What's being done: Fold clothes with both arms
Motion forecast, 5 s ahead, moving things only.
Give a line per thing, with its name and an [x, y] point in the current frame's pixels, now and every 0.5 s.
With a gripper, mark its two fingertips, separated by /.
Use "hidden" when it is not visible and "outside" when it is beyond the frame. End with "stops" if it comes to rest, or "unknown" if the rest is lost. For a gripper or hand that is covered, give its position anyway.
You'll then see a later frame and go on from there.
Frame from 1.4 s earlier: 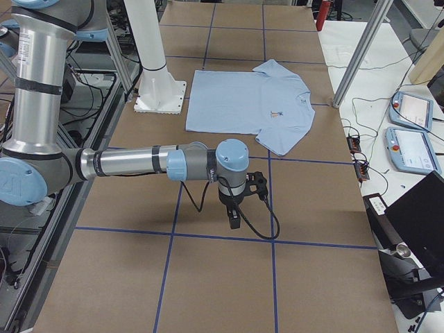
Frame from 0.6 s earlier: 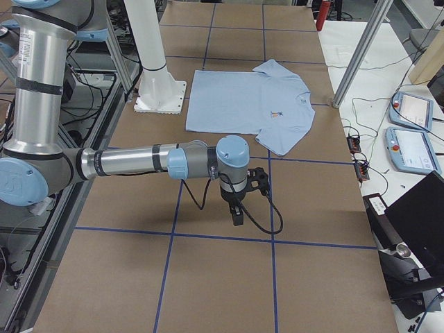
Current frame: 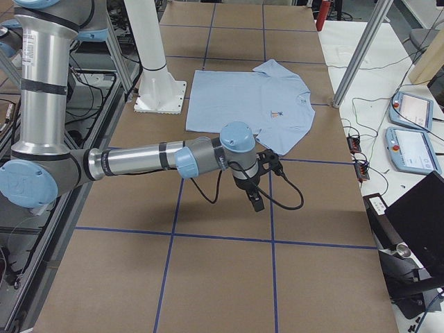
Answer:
robot's right gripper: [247, 188]/[258, 209] [270, 174]/[279, 195] [288, 138]/[293, 155] [290, 134]/[292, 150] [287, 144]/[288, 156] [283, 147]/[285, 157] [283, 150]/[284, 156] [287, 144]/[287, 145] [291, 122]/[291, 122] [285, 106]/[285, 106] [288, 107]/[288, 107]

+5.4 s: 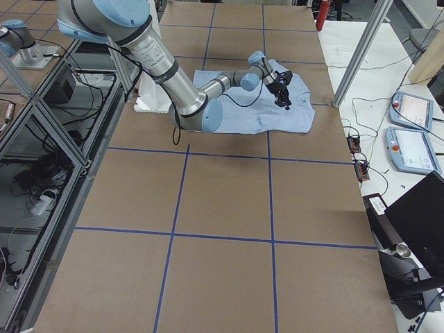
robot's left gripper: outside outside [279, 5]/[274, 11] [280, 39]/[280, 43] [276, 54]/[277, 58] [273, 59]/[274, 62] [273, 60]/[273, 63] [273, 62]/[273, 63] [277, 64]/[277, 64] [277, 75]/[277, 75] [276, 81]/[276, 81]
robot's right gripper: [290, 106]/[288, 110] [298, 99]/[299, 110] [305, 106]/[311, 120] [301, 118]/[309, 135] [300, 120]/[308, 137] stops

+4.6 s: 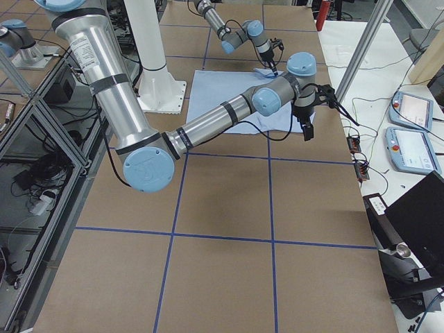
robot's left gripper: [276, 76]/[276, 76] [276, 81]/[276, 81] [274, 77]/[275, 81] [261, 60]/[260, 66] [240, 58]/[238, 63] [213, 61]/[213, 65] [202, 69]/[203, 73] [201, 71]/[201, 75] [199, 72]/[199, 76] stops
robot's right gripper: [300, 122]/[307, 139] [300, 123]/[306, 140] [295, 121]/[301, 139] [267, 115]/[269, 131] [232, 107]/[228, 122] [208, 105]/[202, 120] [204, 104]/[198, 119] stops

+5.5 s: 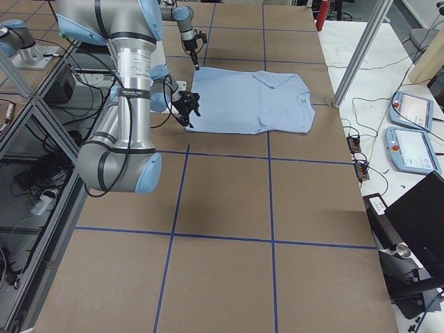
light blue t-shirt: [249, 102] [249, 102] [248, 101] [248, 101] [248, 101] [247, 101] [242, 98] [249, 100] [256, 102] [261, 103] [263, 104]
robot's left gripper: [198, 71]/[198, 71] [201, 68]/[201, 68] [202, 67]/[202, 67] [202, 67]/[202, 67] [202, 67]/[202, 67] [201, 67]/[201, 67] [193, 52]/[193, 53] [201, 42]/[201, 42] [227, 37]/[227, 37] [251, 45]/[251, 45] [269, 61]/[269, 61]
robot's right gripper: [199, 117]/[193, 127] [196, 117]/[190, 127] [192, 120]/[186, 128] [191, 124]/[186, 132] [189, 129]/[188, 130] [188, 125]/[188, 126] [182, 101]/[181, 102] [198, 85]/[198, 85] [230, 83]/[229, 83] [261, 95]/[261, 95] [279, 113]/[279, 113]

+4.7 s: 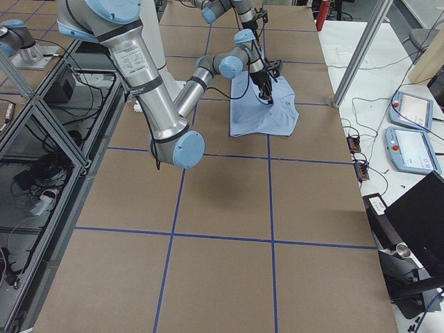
robot's left gripper: [259, 51]/[259, 51] [274, 66]/[274, 66] [279, 72]/[279, 72] [283, 68]/[283, 69] [282, 68]/[282, 71] [275, 60]/[273, 68] [254, 61]/[252, 68] [247, 68]/[246, 72] [244, 71]/[243, 74] [243, 73]/[243, 74] [245, 71]/[245, 71]
robot's right gripper: [270, 103]/[270, 103] [282, 119]/[282, 120] [282, 127]/[281, 127] [281, 126]/[281, 126] [281, 123]/[280, 127] [284, 110]/[282, 122] stops

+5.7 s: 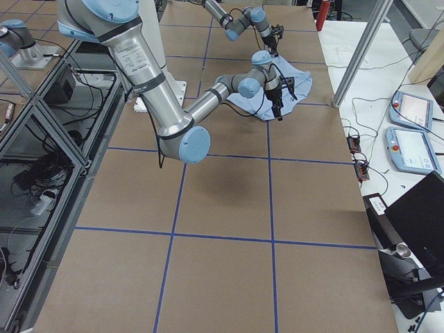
light blue t-shirt: [270, 89] [277, 86] [283, 84] [283, 84] [283, 84] [283, 84] [283, 84] [283, 84] [283, 84] [279, 86] [275, 89]
robot's left gripper: [276, 57]/[276, 58] [298, 55]/[298, 55] [295, 50]/[293, 56] [293, 48]/[290, 57] stops
robot's right gripper: [281, 108]/[281, 120] [281, 107]/[280, 119] [277, 102]/[273, 113] [269, 100]/[262, 109] [261, 102]/[256, 109] [262, 103]/[257, 110] [263, 104]/[259, 110] [262, 104]/[258, 110] [261, 106]/[259, 109] [260, 106]/[260, 106] [240, 105]/[240, 105]

